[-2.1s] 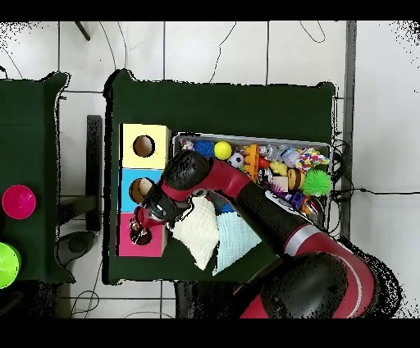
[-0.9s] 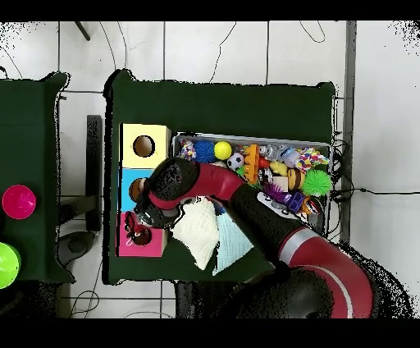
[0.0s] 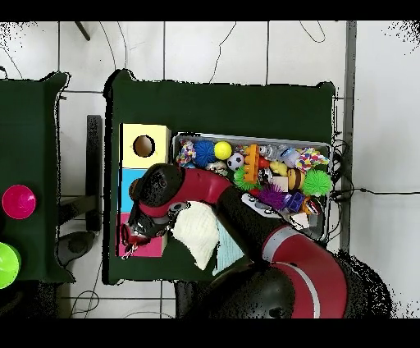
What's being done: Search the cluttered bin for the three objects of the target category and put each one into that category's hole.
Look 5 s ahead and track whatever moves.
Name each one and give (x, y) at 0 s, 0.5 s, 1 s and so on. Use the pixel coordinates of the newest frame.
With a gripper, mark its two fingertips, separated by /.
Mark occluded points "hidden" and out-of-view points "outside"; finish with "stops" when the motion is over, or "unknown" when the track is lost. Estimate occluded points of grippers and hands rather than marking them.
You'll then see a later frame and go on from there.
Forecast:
small pink cup: (19, 202) (19, 202) (19, 202) (19, 202) (19, 202) (19, 202) (19, 202) (19, 202) (19, 202) (23, 201) (32, 201)
gripper: (133, 249)/(133, 249) (139, 255)/(139, 255) (142, 253)/(142, 253) (142, 253)/(142, 253) (140, 252)/(140, 252) (140, 253)/(140, 253) (139, 250)/(139, 250) (138, 249)/(140, 248) (132, 250)/(145, 247) (132, 250)/(145, 246) (144, 251)/(157, 247)

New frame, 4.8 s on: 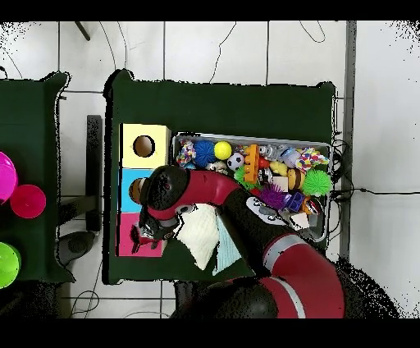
small pink cup: (28, 201) (38, 200) hidden hidden hidden hidden hidden hidden hidden hidden hidden
gripper: (136, 250)/(149, 247) (144, 252)/(157, 246) (144, 249)/(158, 245) (145, 245)/(159, 243) (146, 244)/(159, 242) (147, 242)/(161, 241) (147, 242)/(161, 241) (148, 241)/(162, 241) (149, 240)/(163, 240) (155, 227)/(168, 227) (169, 183)/(181, 183)

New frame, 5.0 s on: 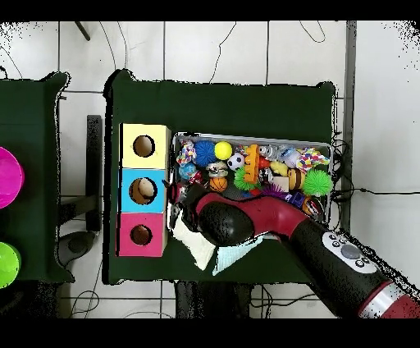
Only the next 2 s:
gripper: (168, 184)/(181, 184) (166, 176)/(179, 175) (155, 184)/(168, 181) (162, 184)/(175, 181) (168, 179)/(180, 177)

